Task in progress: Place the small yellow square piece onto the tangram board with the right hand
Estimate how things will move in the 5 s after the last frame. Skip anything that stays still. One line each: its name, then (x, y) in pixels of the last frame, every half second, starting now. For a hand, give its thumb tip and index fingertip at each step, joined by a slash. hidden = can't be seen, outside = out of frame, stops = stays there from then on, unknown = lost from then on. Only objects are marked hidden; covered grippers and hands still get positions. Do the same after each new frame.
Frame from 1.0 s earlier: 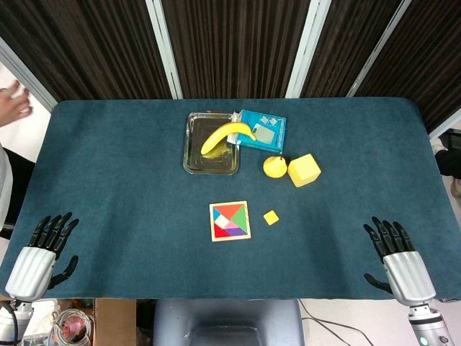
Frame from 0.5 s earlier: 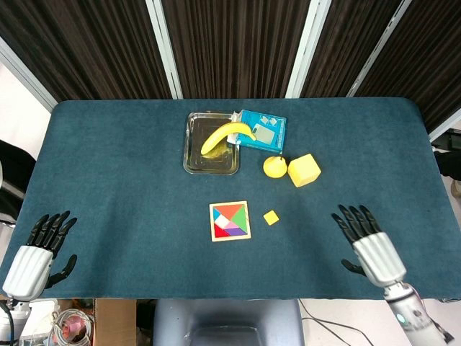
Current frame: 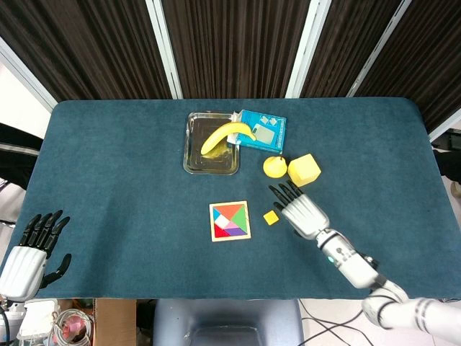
small yellow square piece: (271, 218) (271, 218) (271, 218) (271, 218) (271, 218) (271, 218) (261, 218) hidden hidden hidden hidden
right robot hand: (274, 203)/(269, 186) (259, 204)/(253, 187) (259, 206)/(252, 188) (259, 207)/(252, 188) (259, 207)/(251, 188) (258, 207)/(251, 189) (244, 207)/(235, 188) (218, 210)/(209, 191) (210, 211)/(201, 193) stops

